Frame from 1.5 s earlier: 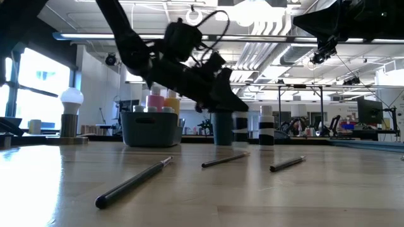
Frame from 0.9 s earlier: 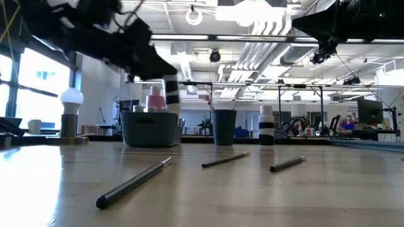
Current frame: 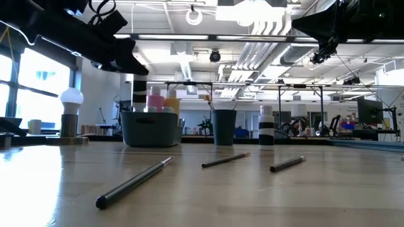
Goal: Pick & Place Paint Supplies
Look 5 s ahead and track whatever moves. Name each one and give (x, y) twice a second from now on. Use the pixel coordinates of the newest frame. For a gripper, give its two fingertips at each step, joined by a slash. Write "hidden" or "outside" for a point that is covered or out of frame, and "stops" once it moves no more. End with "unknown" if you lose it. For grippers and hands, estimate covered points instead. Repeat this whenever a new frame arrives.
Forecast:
black-and-white striped paint bottle: (140, 93) (141, 103) (143, 114) (144, 123) stops
robot's left gripper: (144, 71)/(149, 72) (152, 83)/(157, 83) (153, 98)/(158, 99) (153, 109)/(159, 110) (153, 111)/(158, 112) (149, 110)/(157, 112) (153, 105)/(164, 107) (165, 92)/(176, 94) (176, 83)/(187, 83) (192, 82)/(198, 76) (194, 81)/(198, 75)

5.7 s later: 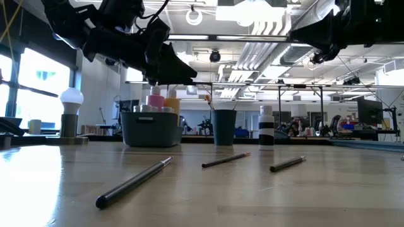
robot's left gripper: (193, 81)/(198, 75) (192, 85)/(195, 82) (194, 81)/(195, 78) (197, 68)/(198, 64) (185, 40)/(188, 35) (169, 99)/(169, 99) (167, 124)/(174, 121) (163, 155)/(186, 147) (153, 160)/(179, 152) stops
robot's right gripper: (290, 34)/(290, 34) (287, 44)/(287, 44) (284, 48)/(284, 48) (284, 48)/(284, 48) (284, 48)/(284, 48) (284, 40)/(284, 40) (284, 42)/(284, 42) (284, 45)/(284, 45) (284, 44)/(284, 44) (284, 44)/(284, 44) (286, 53)/(286, 53)

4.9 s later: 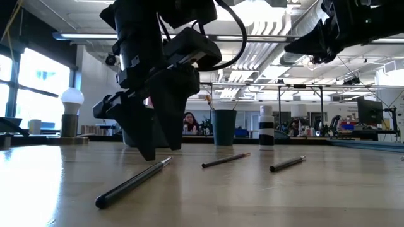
black paintbrush with silver ferrule: (134, 181) (134, 181) (134, 181) (134, 181) (134, 181) (134, 181) (134, 177) (130, 157) (126, 136) (124, 128) (129, 139)
robot's left gripper: (153, 160)/(177, 150) (161, 154)/(186, 142) (176, 82)/(206, 67) (165, 132)/(200, 124) (176, 134)/(207, 129) (176, 134)/(207, 129) (174, 133)/(203, 129) (166, 134)/(196, 131) (171, 158)/(194, 157) (160, 168)/(183, 169) (164, 166)/(188, 166)
robot's right gripper: (285, 49)/(285, 49) (290, 58)/(290, 58) (299, 65)/(299, 65) stops

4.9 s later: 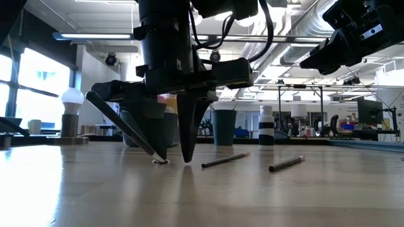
black paintbrush with silver ferrule: (124, 128) (145, 183) (142, 182) (142, 182) (141, 182) (136, 182) (129, 177) (140, 153) (167, 91) (175, 61) (175, 58)
robot's left gripper: (161, 168)/(184, 169) (183, 136)/(205, 135) (154, 136)/(178, 137) (154, 151)/(178, 153) (157, 164)/(181, 167) (168, 166)/(174, 167) (172, 166)/(173, 166) (190, 136)/(190, 136) (201, 79)/(201, 79) (202, 30)/(202, 30) (190, 46)/(190, 46)

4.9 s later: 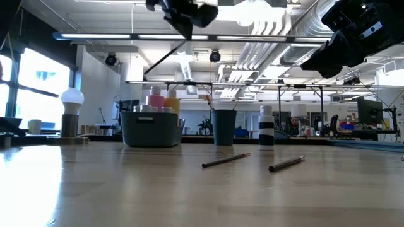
black paintbrush with silver ferrule: (165, 57) (213, 62) (230, 65) (231, 89) (227, 104) (226, 111) (226, 116) (226, 122) stops
robot's left gripper: (189, 39)/(189, 39) (229, 42)/(229, 42) (241, 38)/(242, 38) (243, 68)/(243, 68) (236, 82)/(236, 82) (231, 88)/(231, 88) (231, 88)/(231, 88) (227, 89)/(233, 89) (220, 67)/(227, 66) (221, 70)/(228, 70) (228, 64)/(236, 65)

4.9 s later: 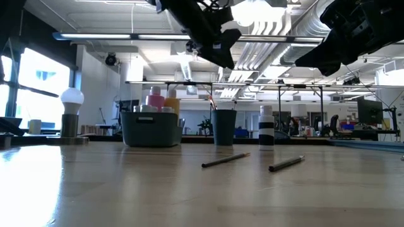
robot's left gripper: (226, 66)/(233, 68) (234, 58)/(244, 55) (239, 58)/(250, 51) (240, 91)/(253, 85) (234, 109)/(248, 108) (234, 132)/(249, 131) (240, 136)/(255, 135) (242, 153)/(258, 151) (241, 154)/(257, 152) stops
robot's right gripper: (296, 63)/(296, 63) (300, 61)/(300, 61) (302, 67)/(302, 67) (300, 67)/(300, 67) (299, 69)/(299, 69) stops

